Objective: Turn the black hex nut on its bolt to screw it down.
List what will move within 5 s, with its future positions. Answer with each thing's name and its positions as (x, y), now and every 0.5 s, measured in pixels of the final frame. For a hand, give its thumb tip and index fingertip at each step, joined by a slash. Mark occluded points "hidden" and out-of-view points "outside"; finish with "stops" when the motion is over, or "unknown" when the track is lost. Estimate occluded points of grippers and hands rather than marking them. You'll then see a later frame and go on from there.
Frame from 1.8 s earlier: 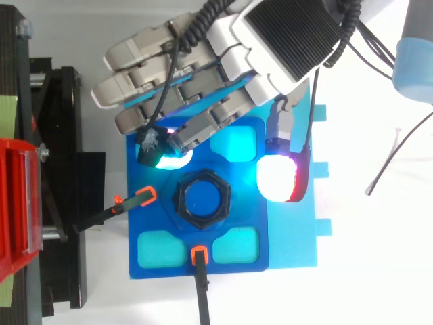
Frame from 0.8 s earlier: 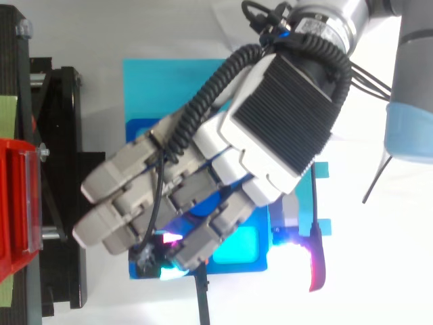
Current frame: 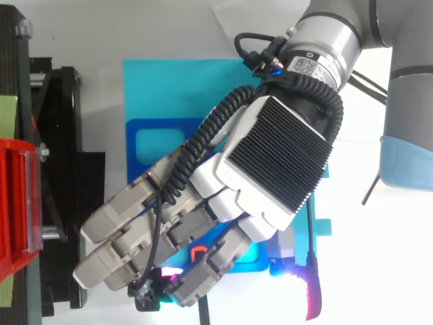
five-fingered robot hand: (286, 306)/(166, 298) (266, 283)/(153, 265) (245, 259)/(140, 232) (240, 256)/(137, 226) (253, 278)/(143, 253) (244, 276)/(139, 242) (236, 274)/(135, 231) (229, 275)/(132, 225) (231, 288)/(132, 237) (231, 293)/(138, 241) (233, 288)/(143, 236)

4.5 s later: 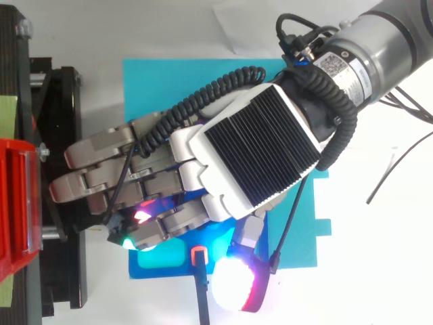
five-fingered robot hand: (231, 293)/(138, 241) (233, 288)/(143, 236) (235, 283)/(148, 232) (236, 278)/(152, 227) (237, 270)/(154, 221) (234, 261)/(153, 214) (232, 251)/(152, 210) (230, 245)/(153, 214) (228, 243)/(153, 218) (227, 239)/(153, 219) (235, 243)/(155, 222)

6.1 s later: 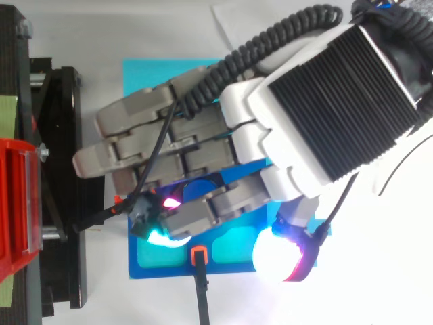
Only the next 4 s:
five-fingered robot hand: (274, 263)/(166, 237) (341, 223)/(231, 180) (410, 191)/(333, 139) (401, 137)/(339, 76) (348, 73)/(271, 0) (344, 73)/(271, 0) (332, 72)/(264, 0) (323, 68)/(257, 0) (323, 68)/(257, 0)

